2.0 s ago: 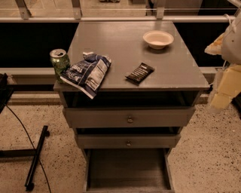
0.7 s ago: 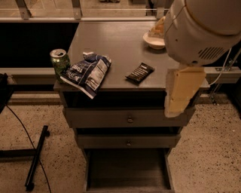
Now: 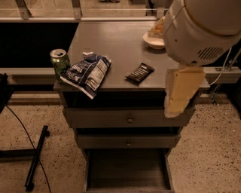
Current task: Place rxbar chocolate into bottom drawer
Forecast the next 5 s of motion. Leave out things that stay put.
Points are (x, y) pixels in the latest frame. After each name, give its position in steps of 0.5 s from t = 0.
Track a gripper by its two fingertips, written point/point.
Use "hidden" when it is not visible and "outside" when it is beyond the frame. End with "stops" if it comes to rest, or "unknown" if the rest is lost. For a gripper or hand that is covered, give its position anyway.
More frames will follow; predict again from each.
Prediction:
robot gripper with yellow fingers: (148, 35)/(170, 115) (148, 35)/(170, 115) (148, 35)/(170, 115) (148, 35)/(170, 115) (148, 35)/(170, 115) (148, 35)/(170, 115) (148, 35)/(170, 115) (153, 30)/(184, 103) (158, 26)/(198, 90) (153, 34)/(193, 91) (148, 43)/(188, 93)

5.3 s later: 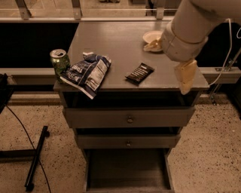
black rxbar chocolate bar: (140, 73) (140, 73) (140, 73) (140, 73) (140, 73) (140, 73) (140, 73) (147, 73) (156, 65) (171, 71) (177, 89)
robot gripper with yellow fingers: (144, 49)/(184, 93) (129, 50)/(173, 82) (122, 52)/(167, 74) (122, 56)/(164, 73) (124, 61)/(163, 76) (128, 67)/(155, 79) (134, 69)/(147, 77) (141, 68)/(155, 76) (150, 58)/(163, 70) (167, 63)/(178, 79) (174, 79)/(182, 97)

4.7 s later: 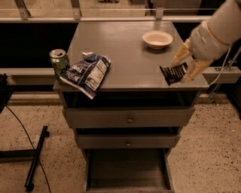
black rxbar chocolate bar: (176, 73) (177, 96) (178, 105) (168, 115) (154, 127) (156, 129) (158, 130) (156, 130) (156, 135) (155, 153) (155, 162)
robot gripper with yellow fingers: (173, 64)/(183, 82) (174, 87)/(182, 104) (176, 96)/(183, 113) (168, 105)/(173, 121) (156, 118)/(160, 133) (158, 119)/(161, 134) (160, 121)/(162, 136) (157, 123)/(157, 137) (158, 129)/(156, 142) (157, 147)/(156, 160) (156, 156)/(156, 168)

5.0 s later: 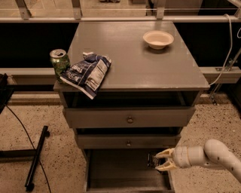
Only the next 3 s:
black rxbar chocolate bar: (155, 162) (155, 163) (156, 166) (157, 166) (157, 167) (154, 166) (148, 168)
robot gripper with yellow fingers: (156, 156)/(156, 168) (156, 157)/(156, 169) (157, 161)/(157, 172) (158, 162)/(157, 172) (158, 162)/(157, 173) (158, 158)/(157, 173) (160, 151)/(157, 179)

